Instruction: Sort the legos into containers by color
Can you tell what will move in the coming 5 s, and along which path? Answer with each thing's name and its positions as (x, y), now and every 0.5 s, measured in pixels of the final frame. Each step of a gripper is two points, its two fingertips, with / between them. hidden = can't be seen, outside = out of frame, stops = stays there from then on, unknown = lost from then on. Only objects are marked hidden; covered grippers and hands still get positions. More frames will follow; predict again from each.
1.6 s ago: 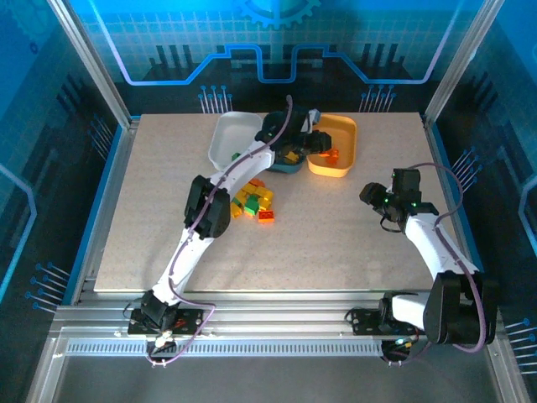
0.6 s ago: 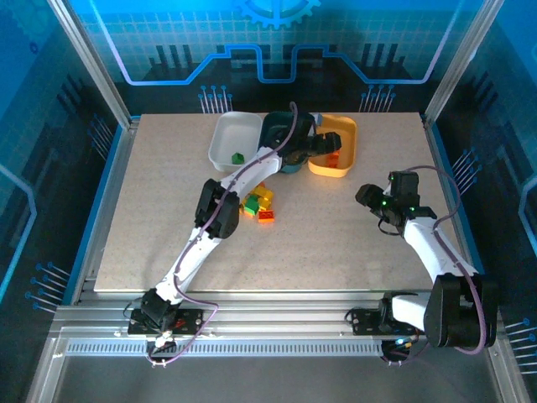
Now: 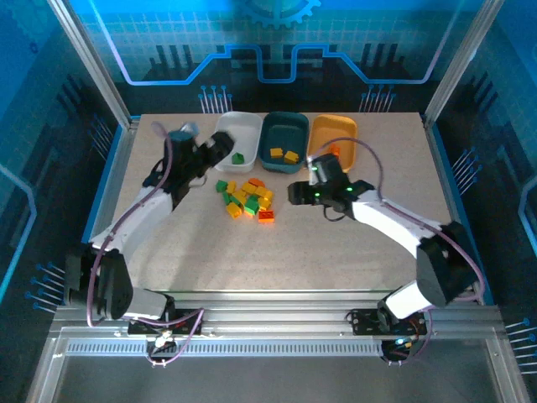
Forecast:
green lego brick: (251, 206) hidden hidden hidden hidden hidden hidden (243, 158) stops
robot's left gripper: (212, 156)/(231, 139) (178, 216)/(194, 193) (184, 223)/(199, 201) (187, 222)/(202, 199) (191, 218)/(205, 196) (197, 219)/(211, 197) (201, 213)/(215, 191) (208, 208)/(227, 190) (204, 210)/(221, 198) (212, 202)/(226, 195) (215, 197)/(226, 191)
robot's right gripper: (293, 192)/(312, 190) (253, 209)/(269, 197) (249, 215)/(261, 203) (249, 213)/(257, 205) (244, 187)/(251, 182) (241, 160)/(248, 157) (236, 155)/(252, 148) (288, 197)/(310, 190) (301, 200)/(323, 196) (306, 204)/(328, 201) (308, 203)/(330, 200)

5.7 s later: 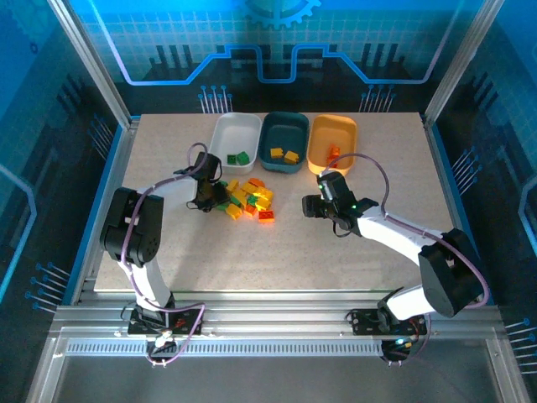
green lego brick: (223, 205) (224, 205) (224, 206) (224, 210) (224, 207) (234, 183) (243, 158) (246, 148) stops
robot's left gripper: (213, 204)/(224, 200) (213, 209)/(230, 201) (218, 211)/(228, 201) (217, 211)/(223, 204) (216, 208)/(219, 205) (229, 146)/(233, 143) (238, 145)/(246, 142) (229, 148)/(246, 140) (208, 219)/(229, 202) (179, 226)/(195, 203) (179, 225)/(195, 201)
robot's right gripper: (309, 202)/(331, 200) (309, 201)/(331, 199) (311, 199)/(334, 197) (313, 199)/(335, 197) (313, 200)/(336, 198) (313, 200)/(335, 198) (313, 200)/(335, 198) (312, 201)/(334, 198) (284, 217)/(305, 210) (237, 221)/(255, 209) (227, 220)/(243, 207)

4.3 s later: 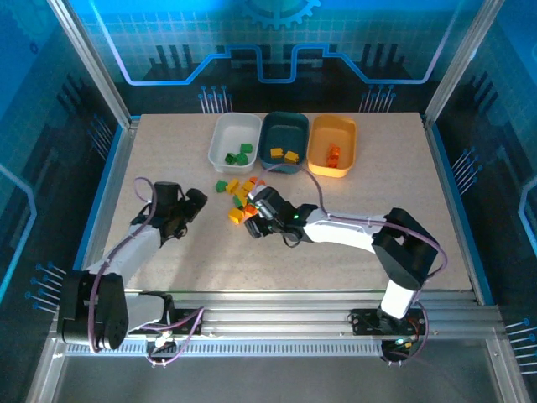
yellow lego brick: (236, 215) hidden hidden hidden hidden hidden (283, 160) stops
robot's left gripper: (185, 222)/(202, 200) (179, 225)/(194, 201) (179, 224)/(195, 201) (178, 224)/(194, 201) (179, 222)/(194, 198) (213, 213)/(232, 195) (219, 208)/(238, 191) (229, 212)/(250, 198) (223, 209)/(244, 193) (215, 203)/(236, 186) (211, 203)/(232, 186)
robot's right gripper: (252, 222)/(270, 212) (229, 221)/(246, 207) (228, 220)/(241, 209) (228, 220)/(237, 213) (234, 194)/(243, 188) (283, 149)/(293, 147) (281, 148)/(297, 145) (296, 185)/(316, 182) (262, 208)/(282, 201) (259, 196)/(274, 190) (259, 195)/(268, 190)

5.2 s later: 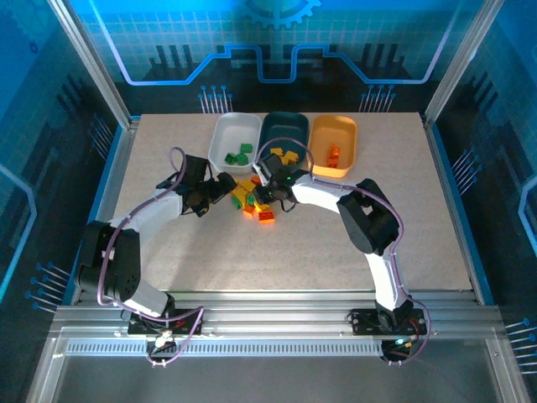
rounded yellow lego brick: hidden hidden (269, 195) hidden hidden hidden hidden hidden hidden hidden (282, 149)
robot's left gripper: (210, 204)/(231, 187) (210, 202)/(231, 185) (209, 201)/(230, 185) (206, 202)/(227, 185) (200, 202)/(220, 184) (205, 204)/(225, 186) (209, 205)/(228, 187) stops
robot's right gripper: (259, 195)/(268, 191) (263, 199)/(270, 195) (271, 198)/(278, 194) (287, 168)/(295, 166) (290, 143)/(299, 141) (287, 150)/(303, 146) (282, 147)/(299, 144) (278, 153)/(294, 150) (280, 152)/(298, 148) (272, 156)/(289, 152) (276, 173)/(298, 167)

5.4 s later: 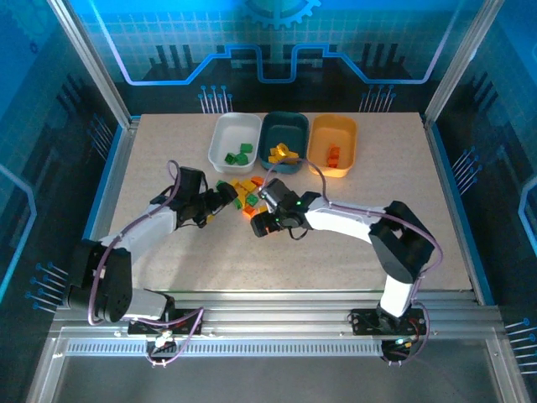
red-orange lego brick: (268, 223) hidden hidden hidden hidden (341, 164) hidden hidden hidden hidden hidden
yellow lego brick: (264, 212) (264, 212) (264, 212) (265, 213) (265, 214) (265, 214) (263, 210) (266, 211) (278, 214) stops
robot's left gripper: (214, 214)/(234, 197) (213, 213)/(234, 196) (224, 216)/(245, 201) (240, 226)/(262, 215) (240, 224)/(263, 213) (239, 222)/(262, 212) (242, 213)/(259, 204) (243, 214)/(263, 206) (244, 215)/(269, 211) (240, 211)/(260, 212) (244, 209)/(260, 210)
robot's right gripper: (259, 226)/(281, 216) (267, 225)/(280, 220) (296, 193)/(308, 191) (328, 147)/(339, 148) (330, 150)/(344, 151) (332, 154)/(352, 155) (319, 193)/(339, 193) (312, 193)/(332, 192) stops

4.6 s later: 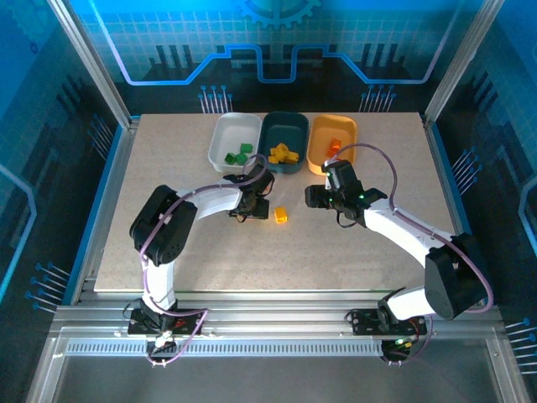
orange lego brick: hidden (253, 213) hidden hidden hidden hidden hidden (331, 154) stops
robot's left gripper: (240, 212)/(260, 213) (245, 209)/(259, 210) (251, 211)/(260, 213) (250, 208)/(261, 209) (302, 161)/(311, 161) (323, 154)/(332, 153) (322, 153)/(333, 152) (308, 150)/(333, 147) (219, 173)/(241, 161) (192, 225)/(210, 206) (200, 231)/(218, 212)
robot's right gripper: (310, 194)/(330, 193) (311, 194)/(331, 193) (311, 194)/(331, 192) (316, 191)/(336, 192) (343, 203)/(360, 214) (348, 201)/(364, 214) (347, 200)/(362, 213) (343, 199)/(360, 211) (296, 202)/(317, 202) (272, 220)/(289, 216) (280, 212)/(289, 210)

